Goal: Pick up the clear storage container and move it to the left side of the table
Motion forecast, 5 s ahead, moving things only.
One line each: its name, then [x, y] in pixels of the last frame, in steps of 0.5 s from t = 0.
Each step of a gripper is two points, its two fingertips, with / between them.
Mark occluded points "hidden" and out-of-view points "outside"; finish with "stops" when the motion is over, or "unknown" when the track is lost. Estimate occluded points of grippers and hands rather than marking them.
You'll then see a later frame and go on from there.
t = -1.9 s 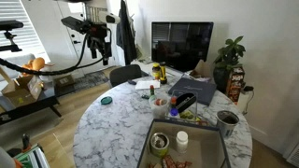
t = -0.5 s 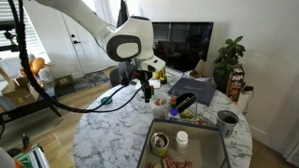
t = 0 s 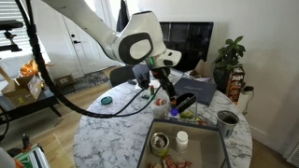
gripper: [173, 100]/[165, 90] [215, 108]/[201, 98] [214, 106]/[200, 96] [205, 95]/[190, 90] [203, 103]/[186, 101] [211, 109]/[193, 107] [209, 106]/[191, 105] [206, 110]/[190, 109] [204, 116]/[194, 115] [196, 116]/[195, 116] [198, 116]/[197, 116]

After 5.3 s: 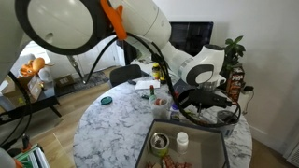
clear storage container: [184, 107] [183, 102] [177, 91] [159, 92] [139, 95] [123, 98] [114, 103] [104, 108] [98, 112] [96, 114] [98, 117]
gripper: [200, 113]/[199, 113] [200, 98]/[199, 98] [193, 82]/[192, 82] [170, 73]/[169, 73] [149, 77]/[149, 77] [139, 91]/[139, 91] [124, 96]/[123, 96] [116, 98]/[115, 99] [112, 102]/[111, 103] [110, 104]/[109, 105] [111, 107]/[110, 107]

